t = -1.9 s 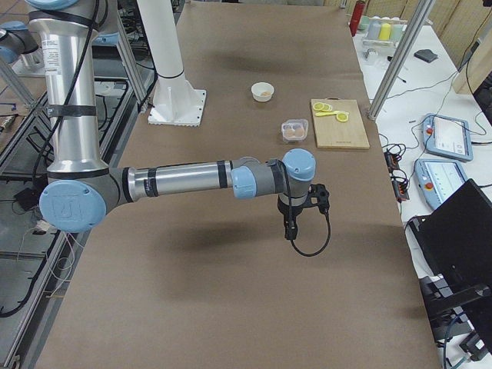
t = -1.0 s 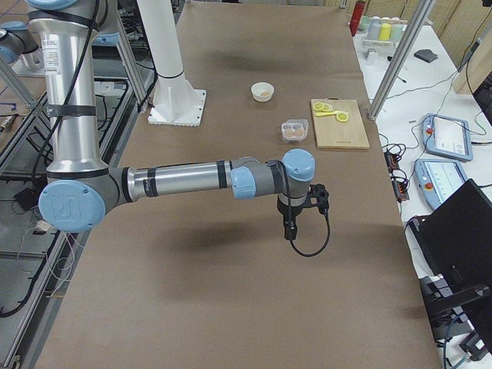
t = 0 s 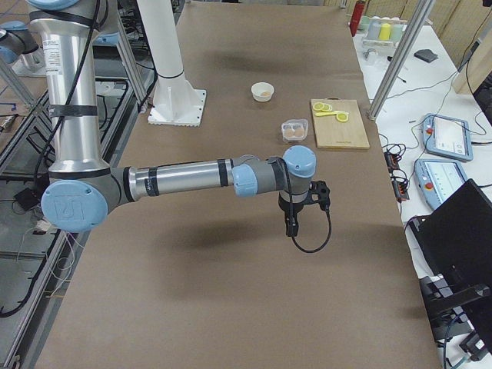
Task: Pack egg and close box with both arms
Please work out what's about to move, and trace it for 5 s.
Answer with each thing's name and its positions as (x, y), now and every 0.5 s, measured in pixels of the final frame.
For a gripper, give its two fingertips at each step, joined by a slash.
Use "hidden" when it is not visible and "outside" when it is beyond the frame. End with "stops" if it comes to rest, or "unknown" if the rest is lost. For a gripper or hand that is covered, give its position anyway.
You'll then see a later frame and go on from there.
brown egg: (265, 94) (265, 94) (265, 94) (265, 94) (265, 94) (265, 94) (265, 94) (265, 94) (269, 92) (277, 88) (284, 84)
robot's left gripper: outside outside (276, 16)/(280, 21) (269, 48)/(275, 55) (259, 70)/(264, 78) (260, 80)/(263, 86) (261, 85)/(264, 91) (260, 89)/(262, 94) (260, 90)/(262, 94) (266, 83)/(268, 86) (284, 81)/(283, 83)

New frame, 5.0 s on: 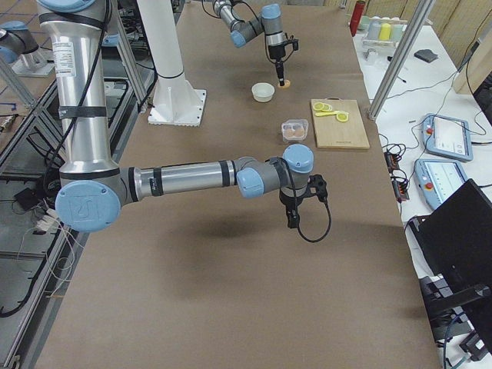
brown egg: (284, 84) (292, 93) (294, 102) (285, 110) (287, 113) (288, 115) (290, 117) (292, 119) (295, 125) (296, 127) hidden
robot's left gripper: (283, 80)/(282, 83) (294, 95)/(292, 98) (290, 100)/(286, 105) (282, 105)/(277, 111) (283, 110)/(278, 116) (289, 111)/(285, 116) (290, 113)/(286, 119) (291, 114)/(287, 120) (292, 114)/(287, 120) (293, 110)/(284, 121) (302, 102)/(293, 112)

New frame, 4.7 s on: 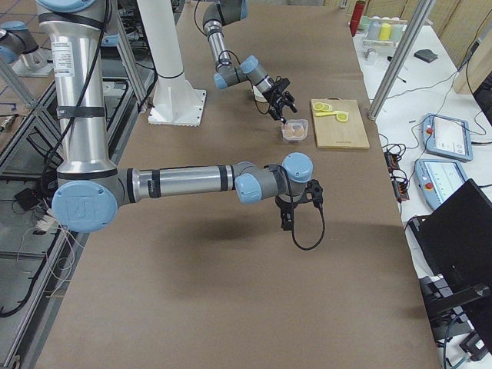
robot's left gripper: (293, 109)/(285, 120) (312, 90)/(304, 98) (320, 43)/(319, 49) (311, 19)/(311, 24) (310, 12)/(311, 17) (309, 10)/(311, 15) (311, 3)/(312, 9) outside outside outside outside
robot's right gripper: (280, 204)/(284, 227) (284, 202)/(288, 224) (308, 170)/(309, 190) (305, 142)/(305, 146) (299, 125)/(299, 125) (300, 106)/(300, 106) (318, 127)/(318, 127) (325, 171)/(325, 179) (307, 203)/(310, 227) (297, 217)/(301, 241) (298, 217)/(303, 241)

